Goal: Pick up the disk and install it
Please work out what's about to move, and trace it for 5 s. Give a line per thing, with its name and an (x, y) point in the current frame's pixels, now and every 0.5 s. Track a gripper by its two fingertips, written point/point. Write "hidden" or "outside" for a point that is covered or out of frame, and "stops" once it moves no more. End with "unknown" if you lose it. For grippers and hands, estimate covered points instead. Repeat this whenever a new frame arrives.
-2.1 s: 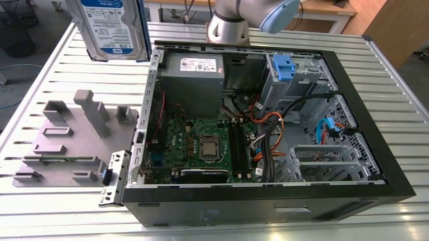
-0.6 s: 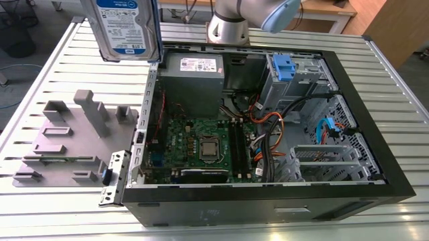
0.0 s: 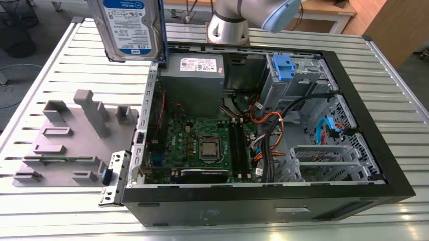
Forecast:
hard disk in blue caddy: (127, 21) (134, 21) (141, 21) (147, 22) (154, 22) (160, 22) (166, 22) (172, 23) (176, 23) (181, 23) (186, 23)

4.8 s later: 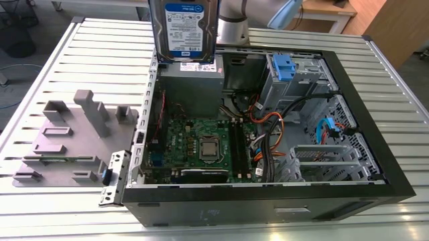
hard disk in blue caddy: (184, 23) (190, 23) (194, 23) (201, 24) (206, 24) (211, 25) (216, 25) (220, 25) (225, 25) (230, 26) (236, 26)
black robot gripper: outside (196, 1)/(196, 0) (199, 1)/(199, 0) (206, 1)/(206, 0) (211, 2)/(211, 0) (217, 2)/(217, 0) (222, 2)/(221, 0) (226, 3)/(226, 0) (231, 3)/(231, 0) (238, 4)/(237, 0) (244, 4)/(243, 0)

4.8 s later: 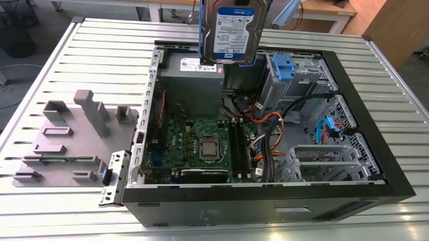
hard disk in blue caddy: (234, 26) (240, 26) (246, 26) (250, 27) (251, 27) (251, 28) (251, 29) stops
black robot gripper: (241, 4)/(241, 0) (248, 4)/(247, 0) (254, 5)/(253, 0) (260, 5)/(259, 0) (261, 6)/(259, 0) (261, 7)/(260, 0) (261, 7)/(260, 0) stops

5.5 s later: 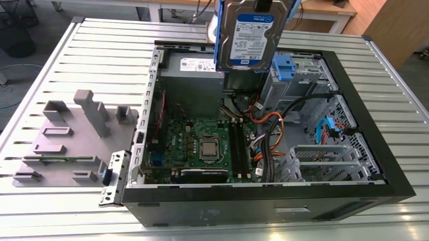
hard disk in blue caddy: (253, 33) (253, 34) (253, 34) (253, 35) (254, 36) (254, 37) (254, 39) (255, 40) (255, 41) stops
black robot gripper: (263, 11)/(261, 4) (263, 12)/(262, 5) (264, 13)/(262, 6) (264, 14)/(263, 6) (264, 15)/(263, 8) (265, 16)/(264, 9) (265, 18)/(264, 10) (266, 19)/(265, 12) (266, 21)/(265, 13) stops

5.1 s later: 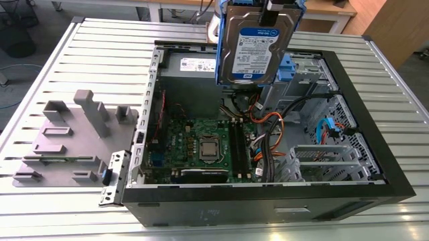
hard disk in blue caddy: (256, 45) (257, 47) (258, 50) (260, 55) (261, 61) (263, 67) (265, 75) (267, 82) (270, 92) (272, 100) (275, 107)
black robot gripper: (267, 24)/(266, 16) (269, 27)/(267, 19) (270, 30)/(268, 22) (272, 36)/(270, 27) (273, 42)/(271, 33) (276, 49)/(274, 40) (279, 57)/(276, 48) (282, 65)/(279, 56) (286, 77)/(283, 66) (289, 86)/(286, 75) (292, 94)/(288, 82)

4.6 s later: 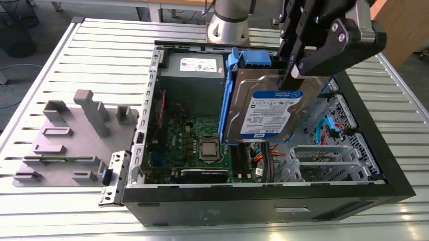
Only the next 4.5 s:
hard disk in blue caddy: (273, 102) (275, 108) (277, 113) (285, 113) (293, 113) (301, 114) (309, 114) (321, 115) (332, 116) (342, 116)
black robot gripper: (290, 88)/(286, 76) (292, 95)/(289, 83) (294, 100)/(291, 88) (303, 101)/(300, 89) (313, 102)/(308, 90) (322, 102)/(317, 90) (331, 103)/(326, 91) (344, 105)/(338, 92) (355, 106)/(349, 94) (365, 107)/(359, 95)

